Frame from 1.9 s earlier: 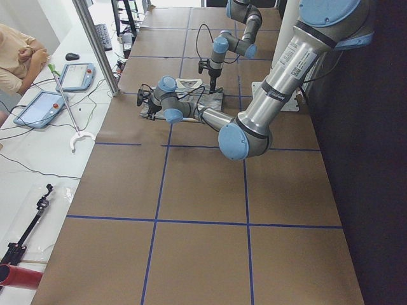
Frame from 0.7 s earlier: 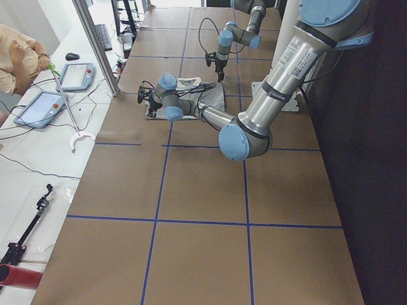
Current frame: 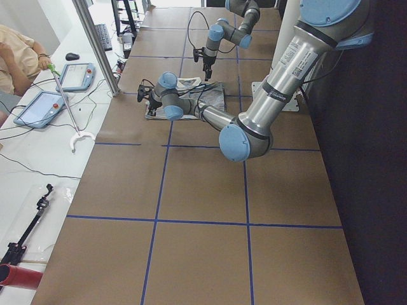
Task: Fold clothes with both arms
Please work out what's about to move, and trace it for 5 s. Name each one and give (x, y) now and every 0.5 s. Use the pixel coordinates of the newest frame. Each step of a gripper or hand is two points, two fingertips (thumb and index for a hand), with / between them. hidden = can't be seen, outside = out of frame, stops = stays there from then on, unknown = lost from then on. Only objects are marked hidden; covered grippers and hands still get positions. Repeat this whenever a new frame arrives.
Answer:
robot's right gripper: (207, 81)/(206, 72) (206, 91)/(204, 81) (206, 92)/(204, 82) (206, 92)/(204, 81) (204, 81)/(201, 71) (202, 73)/(199, 63) (194, 82)/(192, 71) (194, 90)/(192, 80) (194, 90)/(193, 80) (193, 89)/(191, 78) (190, 84)/(188, 74)

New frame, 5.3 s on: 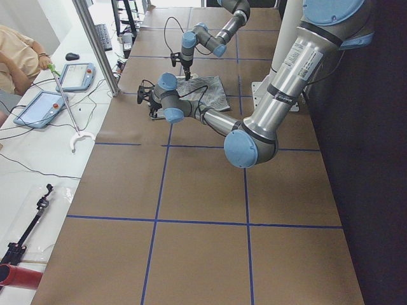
robot's right gripper: (188, 82)/(186, 72) (186, 78)/(184, 67) (179, 82)/(178, 71) (174, 89)/(174, 78) (171, 89)/(170, 78) (162, 76)/(160, 65) (163, 75)/(163, 65) (184, 77)/(188, 70) (206, 79)/(211, 74) (209, 81)/(214, 76) (209, 82)/(215, 77)

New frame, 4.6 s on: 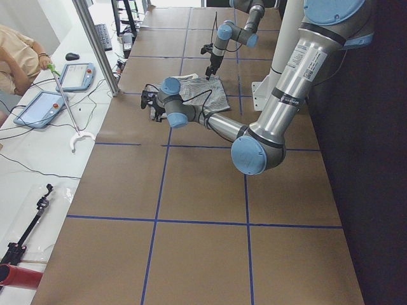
human hand on the left: outside (2, 47)/(0, 44) (2, 47)/(0, 43) (2, 46)/(0, 42) (3, 45)/(0, 41) (2, 45)/(0, 41) (2, 45)/(0, 41) (2, 44)/(0, 40) (3, 43)/(1, 39) (8, 44)/(9, 40) (11, 45)/(14, 40)
robot's left gripper: (156, 120)/(157, 114) (156, 119)/(157, 114) (156, 118)/(156, 113) (156, 118)/(157, 112) (156, 118)/(157, 112) (158, 112)/(159, 106) (189, 96)/(188, 90) (217, 101)/(214, 95) (231, 111)/(228, 105) (234, 114)/(231, 109) (235, 116)/(232, 111)
robot's right gripper: (209, 81)/(214, 76) (210, 82)/(215, 77) (211, 83)/(216, 78) (213, 83)/(217, 79) (215, 82)/(215, 82) (216, 80)/(217, 80) (223, 81)/(224, 80) (226, 79)/(227, 79) stops

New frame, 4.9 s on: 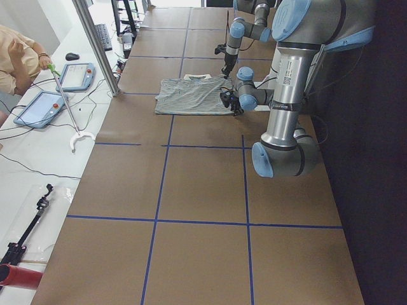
striped shirt with cream collar: (194, 96) (194, 95) (195, 95) (194, 94) (189, 95) (184, 96) stops
human hand on the left: (12, 44)/(15, 40) (9, 45)/(10, 41) (6, 45)/(6, 41) (4, 46)/(2, 42) outside outside outside outside outside (3, 43)/(1, 38) (3, 43)/(1, 39)
robot's left gripper: (235, 116)/(232, 111) (235, 115)/(233, 111) (234, 111)/(234, 110) (235, 97)/(234, 96) (202, 90)/(202, 90) (185, 97)/(185, 97) (172, 103)/(172, 103) (155, 106)/(154, 101) (168, 96)/(168, 95) (174, 95)/(174, 95) (172, 97)/(172, 97)
robot's right gripper: (227, 80)/(227, 79) (227, 80)/(227, 79) (227, 79)/(227, 79) (227, 72)/(227, 72) (202, 66)/(203, 66) (182, 74)/(182, 74) (169, 80)/(171, 79) (153, 73)/(161, 70) (155, 70)/(164, 67) (177, 84)/(179, 83) (184, 87)/(184, 87)

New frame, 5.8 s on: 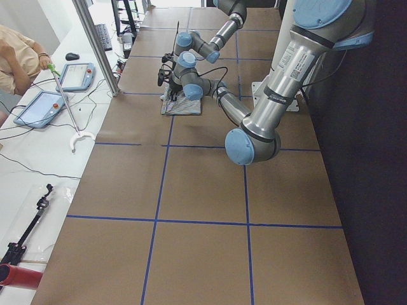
robot's left gripper: (171, 100)/(171, 99) (173, 100)/(173, 100) (175, 95)/(175, 95) (177, 98)/(177, 98) (178, 99)/(178, 99) (180, 101)/(180, 100) (165, 100)/(165, 100) (147, 101)/(147, 101) (128, 122)/(128, 122) (110, 149)/(110, 149) (108, 179)/(109, 178)
robot's right gripper: (174, 89)/(174, 89) (154, 81)/(154, 81) (145, 61)/(145, 61) (149, 55)/(149, 55) (150, 55)/(150, 55) (150, 55)/(150, 55) (150, 56)/(150, 56) (151, 56)/(151, 56) (154, 43)/(154, 43) (159, 13)/(159, 12) (177, 3)/(177, 1)

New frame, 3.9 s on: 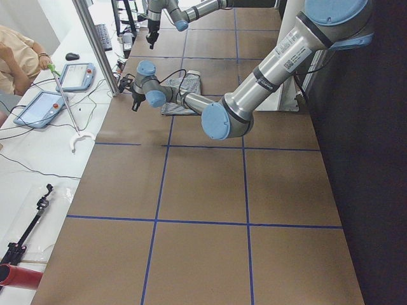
human hand on the right: (49, 62)/(50, 67) (49, 62)/(50, 67) (49, 62)/(50, 67) (49, 62)/(50, 67) (49, 62)/(50, 67) (49, 62)/(50, 67) (43, 58)/(42, 63) (34, 53)/(32, 59) (25, 48)/(21, 55) (11, 46)/(8, 53) (13, 46)/(10, 52)
human hand on the left: (2, 46)/(0, 43) (2, 45)/(0, 42) (2, 44)/(0, 41) (2, 44)/(0, 41) (2, 46)/(0, 42) (1, 47)/(0, 43) outside outside outside (19, 53)/(26, 59) (19, 53)/(27, 59)
robot's left gripper: (133, 116)/(133, 115) (113, 144)/(113, 143) (106, 172)/(107, 171) (120, 200)/(126, 189) (157, 221)/(164, 197) (156, 229)/(165, 205) (152, 225)/(162, 202) (155, 223)/(164, 200) (159, 219)/(168, 196) (158, 214)/(167, 192) (157, 214)/(166, 192)
robot's right gripper: (153, 48)/(153, 48) (157, 19)/(157, 19) (173, 3)/(173, 1) (186, 5)/(187, 1) (188, 6)/(189, 1) (192, 8)/(193, 3) (193, 9)/(194, 3) (193, 6)/(193, 0) (197, 7)/(196, 2) (196, 12)/(195, 7) (195, 13)/(194, 9)

